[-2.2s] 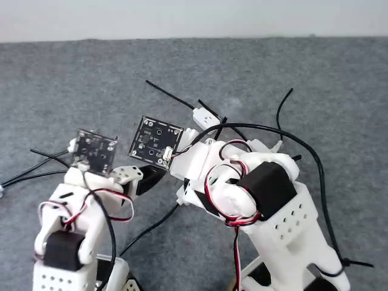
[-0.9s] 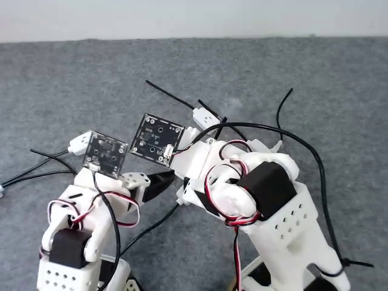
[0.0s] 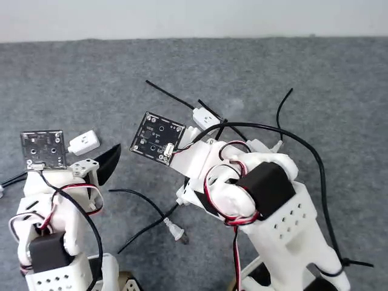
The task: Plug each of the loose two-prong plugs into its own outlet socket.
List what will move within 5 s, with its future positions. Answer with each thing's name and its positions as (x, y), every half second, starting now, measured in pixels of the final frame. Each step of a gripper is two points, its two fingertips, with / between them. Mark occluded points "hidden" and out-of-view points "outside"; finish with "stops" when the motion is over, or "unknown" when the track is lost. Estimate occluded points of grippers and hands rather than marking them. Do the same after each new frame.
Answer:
white outlet socket with black cord: (84, 142) (84, 142) (84, 142) (84, 142) (84, 142) (84, 143) (83, 146) (100, 159) (129, 177) (151, 195) (147, 209)
white two-prong plug with black cord: (175, 230) (179, 226) (182, 223) (182, 223) (182, 223) (182, 223) (182, 223) (183, 224) (185, 225) stops
left gripper: (62, 135)/(121, 144) (36, 148)/(95, 145) (18, 155)/(77, 142) (18, 139)/(72, 126) (30, 122)/(77, 110) (53, 132)/(93, 123) (64, 145)/(101, 137) (84, 158)/(121, 157) (116, 175)/(151, 185) (140, 192)/(174, 211) (135, 206)/(169, 230)
right gripper: (184, 181)/(200, 162) (230, 159)/(250, 143) (273, 141)/(297, 128) (290, 137)/(317, 127) (293, 138)/(320, 129) (293, 138)/(320, 129) (293, 138)/(320, 129) (292, 139)/(319, 129) (290, 140)/(316, 130) (289, 141)/(315, 131) (291, 145)/(318, 135)

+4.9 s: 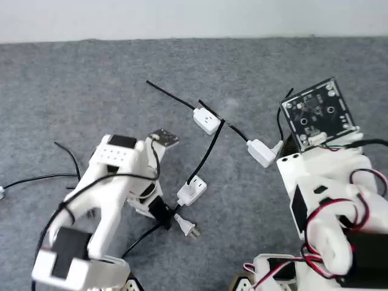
white outlet socket with black cord: (147, 208) (144, 215) (147, 216) stops
left gripper: (135, 205)/(169, 229) (133, 209)/(167, 235) (141, 211)/(173, 239) (144, 211)/(176, 239) (129, 199)/(166, 226) (113, 188)/(156, 213) (95, 174)/(144, 195) (70, 156)/(124, 170) (61, 151)/(116, 163) (48, 154)/(105, 160) (40, 156)/(97, 158)
right gripper: (291, 144)/(318, 135) (291, 145)/(318, 136) (287, 147)/(313, 136) (282, 148)/(307, 137) (275, 154)/(300, 141) (268, 159)/(293, 146) (255, 168)/(279, 153) (227, 194)/(247, 176) (200, 222)/(216, 202) (182, 234)/(196, 212) (178, 232)/(193, 212)

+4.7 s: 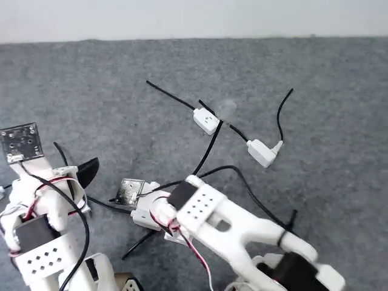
white two-prong plug with black cord: (186, 226) (186, 226) (186, 226) (185, 219) (184, 212) (184, 210) (184, 213) (184, 212) (182, 210) (178, 199) (187, 195)
white outlet socket with inserted plug: (192, 191) (192, 191) (192, 191) (189, 188) (187, 185) stops
left gripper: (40, 156)/(98, 158) (39, 156)/(97, 158) (39, 156)/(97, 158) (39, 156)/(97, 158) (39, 156)/(97, 158) (39, 156)/(97, 158) (39, 156)/(97, 158) (39, 156)/(97, 158) (39, 156)/(97, 158) (53, 147)/(110, 157) (75, 148)/(133, 166)
right gripper: (178, 233)/(192, 212) (178, 230)/(193, 212) (178, 231)/(193, 213) (179, 225)/(192, 208) (179, 218)/(191, 203) (181, 213)/(187, 206) (181, 216)/(187, 209) (181, 215)/(187, 207) (179, 213)/(185, 205) (176, 202)/(182, 195) (183, 197)/(190, 189)

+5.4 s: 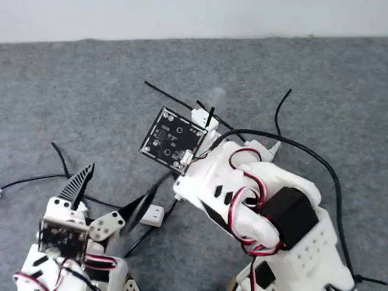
white two-prong plug with black cord: (195, 191) (192, 204) (193, 202) (195, 201) (195, 200) (195, 199) (195, 197) (195, 196) (195, 196) (195, 196) (198, 198)
left gripper: (94, 163)/(154, 191) (96, 163)/(159, 189) (93, 164)/(153, 181) (91, 164)/(146, 174) (90, 164)/(144, 171) stops
right gripper: (189, 185)/(198, 175) (189, 171)/(212, 145) (191, 187)/(212, 163) (192, 203)/(212, 181) (191, 212)/(209, 192) (189, 211)/(206, 193) (187, 208)/(204, 191) (187, 207)/(202, 190) (187, 206)/(203, 190) (187, 204)/(204, 190) (191, 203)/(204, 193)

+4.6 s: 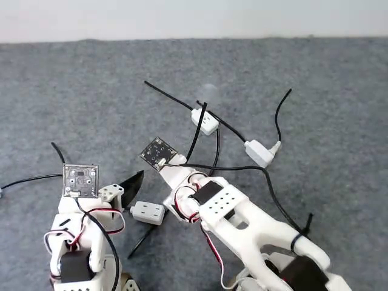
white two-prong plug with black cord: (195, 196) (198, 199) (195, 202) (193, 204) (193, 204) (193, 204) (193, 204) (193, 204) (194, 205) (197, 209) (197, 210)
right gripper: (187, 204)/(204, 190) (192, 202)/(204, 194) (192, 207)/(207, 196) (194, 213)/(208, 197) (201, 222)/(207, 200) (206, 222)/(203, 199) (206, 219)/(198, 198) (199, 219)/(189, 199) (201, 219)/(189, 200) (204, 219)/(191, 202) (206, 218)/(191, 203)

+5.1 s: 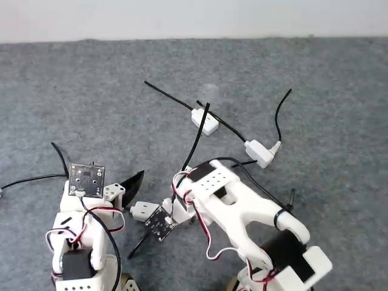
white two-prong plug with black cord: (197, 210) (200, 214) (199, 214) (198, 214) (193, 211) (187, 206) (181, 203) (173, 198) hidden hidden hidden
left gripper: (93, 162)/(144, 170) (93, 162)/(144, 170) (93, 162)/(144, 170) (93, 162)/(144, 170) (93, 162)/(144, 170) (81, 162)/(134, 165) (46, 170)/(98, 161) (23, 177)/(75, 159) (48, 160)/(104, 156) (74, 153)/(132, 174) (70, 153)/(136, 185)
right gripper: (207, 218)/(191, 203) (207, 218)/(194, 208) (204, 218)/(196, 210) (202, 218)/(195, 210) (197, 215)/(191, 207) (189, 210)/(184, 202) (184, 207)/(180, 199) (175, 200)/(172, 191) (164, 192)/(163, 184) (163, 187)/(163, 179) (162, 186)/(162, 178)

